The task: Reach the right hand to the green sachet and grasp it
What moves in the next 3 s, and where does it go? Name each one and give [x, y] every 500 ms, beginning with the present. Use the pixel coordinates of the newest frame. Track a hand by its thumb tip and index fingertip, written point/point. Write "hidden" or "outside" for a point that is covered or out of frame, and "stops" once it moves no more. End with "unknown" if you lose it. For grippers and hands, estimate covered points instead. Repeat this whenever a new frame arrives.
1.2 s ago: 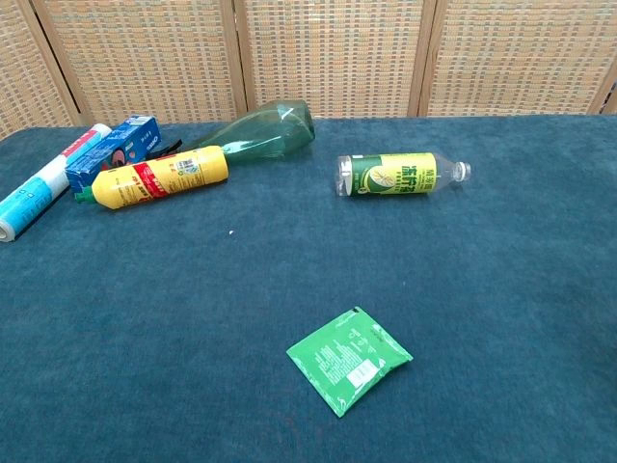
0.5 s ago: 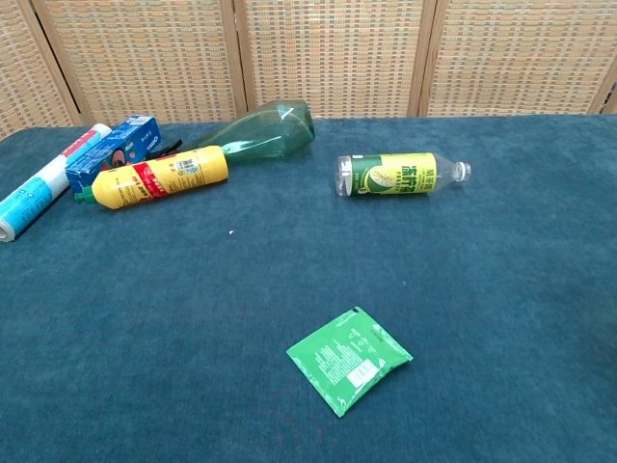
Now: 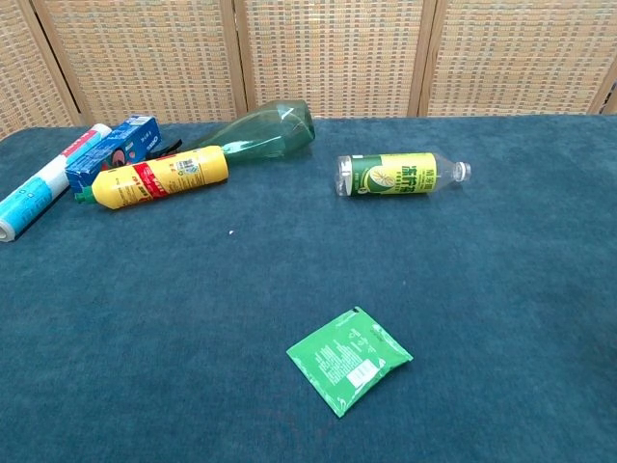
five-fingered robot hand: outside [615, 256]/[586, 121] [492, 314]/[425, 207] [436, 323]/[388, 294] [412, 361]/[356, 330] [401, 380]/[331, 332] [404, 394]/[335, 347]

